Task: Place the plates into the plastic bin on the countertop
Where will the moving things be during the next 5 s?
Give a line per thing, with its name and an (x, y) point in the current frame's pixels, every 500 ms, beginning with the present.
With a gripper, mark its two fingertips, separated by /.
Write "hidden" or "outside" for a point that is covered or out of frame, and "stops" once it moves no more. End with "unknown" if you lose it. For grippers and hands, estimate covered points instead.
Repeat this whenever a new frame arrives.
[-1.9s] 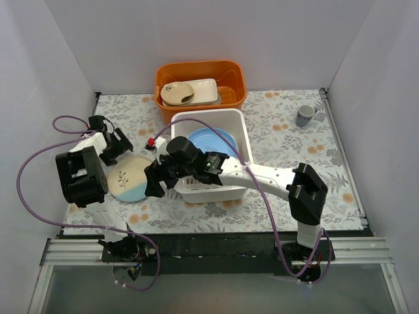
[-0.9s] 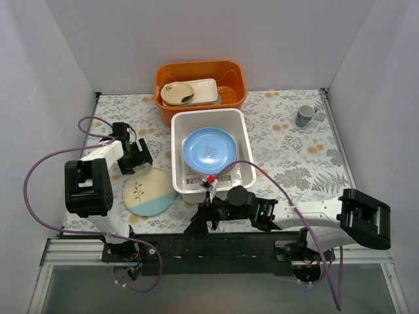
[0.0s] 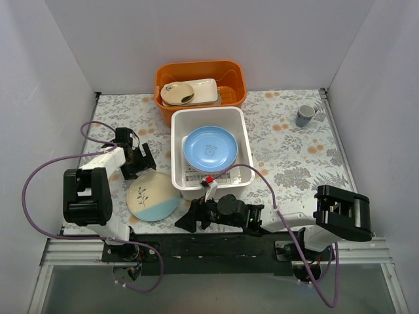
cream and blue plate with sprig pattern: (153, 196) (153, 196) (153, 196) (153, 196) (153, 196) (153, 196) (153, 196) (153, 196) (152, 185) (150, 177) (150, 174)
robot's left gripper: (138, 177)/(155, 169) (134, 174)/(153, 165) (136, 178)/(154, 169) (137, 178)/(154, 170) (131, 177)/(149, 168) (137, 170)/(149, 164) (155, 179)/(155, 179) (153, 174)/(154, 174) (151, 163)/(152, 163) (149, 154)/(150, 154) (124, 154)/(140, 143)
robot's right gripper: (175, 223)/(185, 217) (154, 235)/(166, 222) (169, 231)/(183, 222) (177, 229)/(186, 227) (177, 228)/(183, 228) (187, 226)/(193, 225) (204, 218)/(212, 217) (206, 212)/(214, 209) (203, 214)/(212, 211) (198, 218)/(206, 214) (194, 221)/(202, 216)

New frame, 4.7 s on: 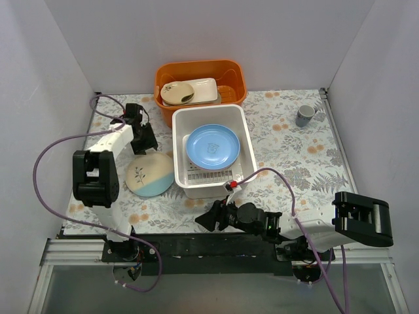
cream and blue plate with sprig pattern: (150, 174) (150, 174) (150, 174) (156, 172) (163, 169) (166, 170) (171, 170) (174, 170) (177, 170) (179, 169) (181, 169)
robot's left gripper: (145, 153)/(156, 149) (116, 168)/(132, 156) (127, 183)/(141, 170) (134, 177)/(146, 164) (141, 169)/(150, 157) (144, 169)/(152, 157) (150, 171)/(156, 159) (154, 171)/(159, 159) (155, 171)/(158, 159) (158, 174)/(163, 164) (160, 175)/(162, 171)
robot's right gripper: (195, 219)/(204, 214) (193, 221)/(202, 216) (194, 222)/(202, 216) (194, 221)/(202, 215) (191, 222)/(200, 215) (191, 223)/(200, 216) (191, 223)/(199, 216) (190, 224)/(199, 217) (189, 224)/(198, 218) stops

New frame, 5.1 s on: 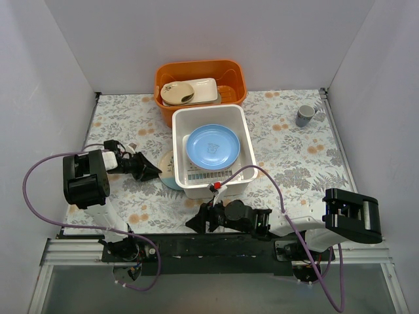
cream and blue plate with sprig pattern: (181, 169) (177, 168) (172, 166) (168, 164) (165, 161) (164, 162) (162, 167) stops
robot's left gripper: (160, 175)/(162, 172) (159, 175)/(160, 173) (146, 172)/(148, 171) (144, 167)/(145, 166) (144, 166)/(145, 165) (142, 164)/(144, 163) (137, 157)/(137, 156) (137, 171)/(145, 164) (140, 174)/(144, 170) stops
robot's right gripper: (186, 223)/(195, 216) (186, 223)/(195, 216) (186, 223)/(195, 216) (186, 225)/(195, 218) (185, 225)/(194, 218) (185, 225)/(194, 218) (184, 225)/(193, 218) (182, 227)/(192, 219) (174, 229)/(185, 217) (160, 228)/(174, 210) (155, 226)/(168, 206)

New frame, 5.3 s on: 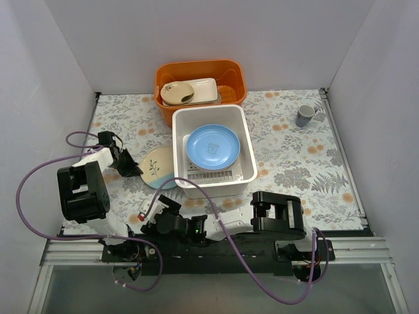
cream and blue plate with sprig pattern: (163, 167) (163, 167) (162, 167) (164, 167) (171, 170) (175, 171) (175, 171) (173, 171) stops
robot's left gripper: (140, 174)/(141, 173) (140, 175)/(141, 174) (141, 173)/(142, 172) (142, 174)/(143, 173) (142, 174)/(145, 172) (143, 173)/(148, 167) (147, 176)/(152, 171) (152, 180)/(156, 176) (154, 180)/(157, 178) (154, 180)/(156, 177) (152, 178)/(154, 175)
robot's right gripper: (151, 220)/(162, 202) (150, 198)/(161, 182) (147, 198)/(157, 185) (153, 185)/(160, 179) (155, 185)/(159, 181) (158, 184)/(158, 184) (156, 186)/(156, 186) (155, 187)/(155, 187) (155, 187)/(155, 187) (152, 187)/(153, 184) (140, 182)/(148, 171)

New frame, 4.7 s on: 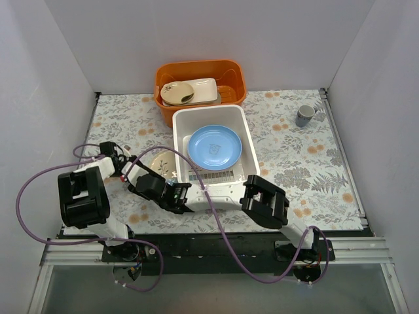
cream and blue plate with sprig pattern: (172, 169) (172, 167) (167, 161) (163, 153) (160, 147) (159, 148) (156, 146) (150, 137) (149, 128) (152, 119) (167, 125)
robot's left gripper: (153, 179)/(155, 177) (150, 175)/(152, 173) (146, 166)/(148, 164) (145, 158)/(148, 156) (144, 147)/(146, 145) (144, 148)/(146, 146) (139, 146)/(142, 143) (132, 133)/(134, 131) (125, 123)/(128, 120) (130, 116)/(133, 114) (142, 121)/(144, 119)
robot's right gripper: (143, 185)/(149, 176) (144, 181)/(152, 170) (154, 168)/(166, 156) (167, 168)/(179, 157) (187, 153)/(201, 143) (194, 158)/(207, 149) (199, 158)/(213, 149) (205, 158)/(219, 151) (208, 158)/(222, 150) (211, 158)/(225, 151) (214, 154)/(229, 148)

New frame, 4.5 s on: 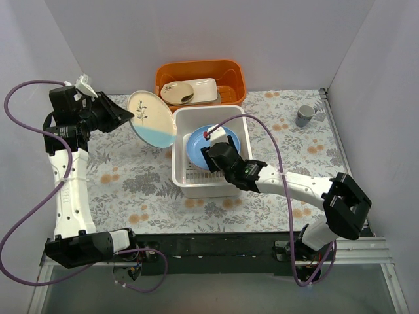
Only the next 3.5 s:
cream and blue plate with sprig pattern: (152, 119) (167, 125) (182, 131) (191, 136) (200, 141) (209, 146) stops
robot's left gripper: (130, 116)/(133, 114) (142, 121)/(144, 119) (159, 127)/(161, 125) (178, 134)/(180, 132) (188, 139)/(189, 138) (183, 145)/(191, 139) (170, 137)/(189, 130) (169, 134)/(188, 128)
robot's right gripper: (211, 158)/(225, 151) (214, 154)/(229, 148) (218, 154)/(233, 148) (221, 154)/(237, 148) (225, 154)/(240, 149) (224, 155)/(240, 149) (223, 158)/(244, 150) (227, 154)/(250, 148)

